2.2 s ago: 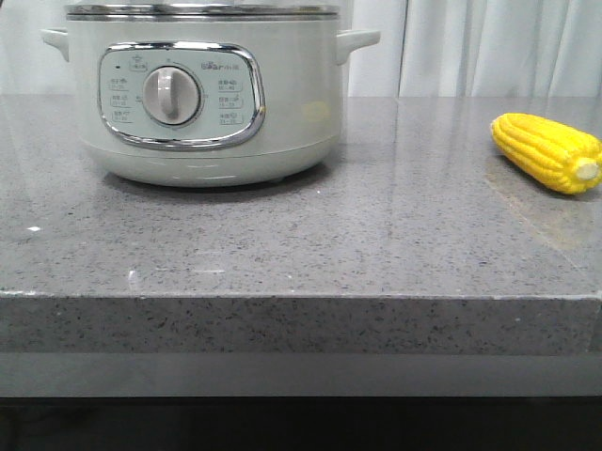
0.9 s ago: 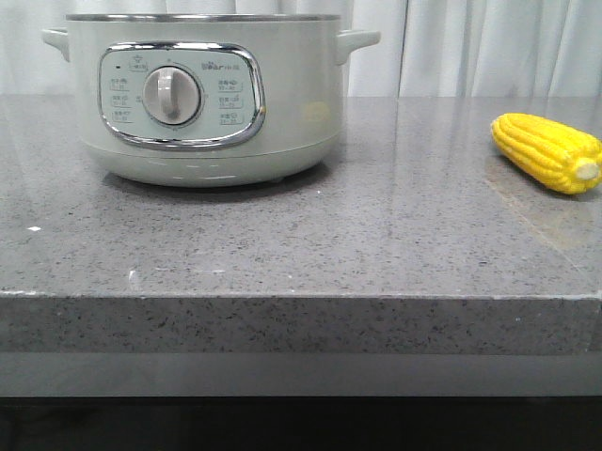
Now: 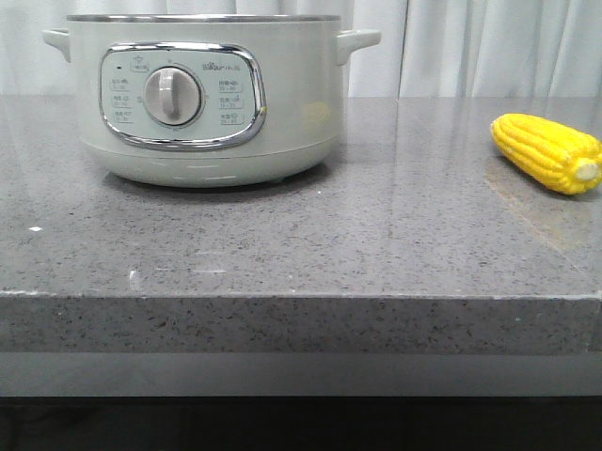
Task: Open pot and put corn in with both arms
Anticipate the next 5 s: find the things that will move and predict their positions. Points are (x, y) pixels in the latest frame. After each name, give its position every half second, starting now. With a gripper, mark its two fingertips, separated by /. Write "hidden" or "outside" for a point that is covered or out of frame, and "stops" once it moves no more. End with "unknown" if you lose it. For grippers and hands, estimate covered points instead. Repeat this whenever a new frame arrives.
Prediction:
yellow corn cob: (547, 153) (547, 153) (547, 153) (547, 153) (547, 153) (548, 146) (552, 106) (550, 40) hidden hidden (233, 1)
robot's right gripper: outside outside outside outside (562, 71)/outside (516, 141)/(589, 138) (538, 159)/(585, 156) (552, 55)/outside outside outside outside

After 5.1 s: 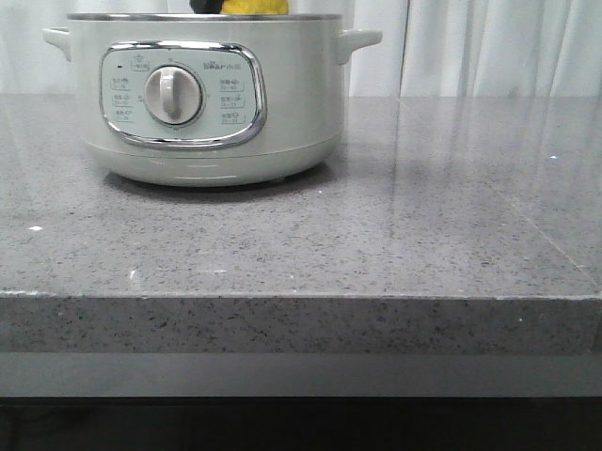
yellow corn cob: (233, 1) (224, 16) hidden hidden hidden hidden hidden hidden hidden hidden hidden
robot's right gripper: outside (235, 37)/(271, 36) (227, 38)/(278, 38) outside outside outside outside stops

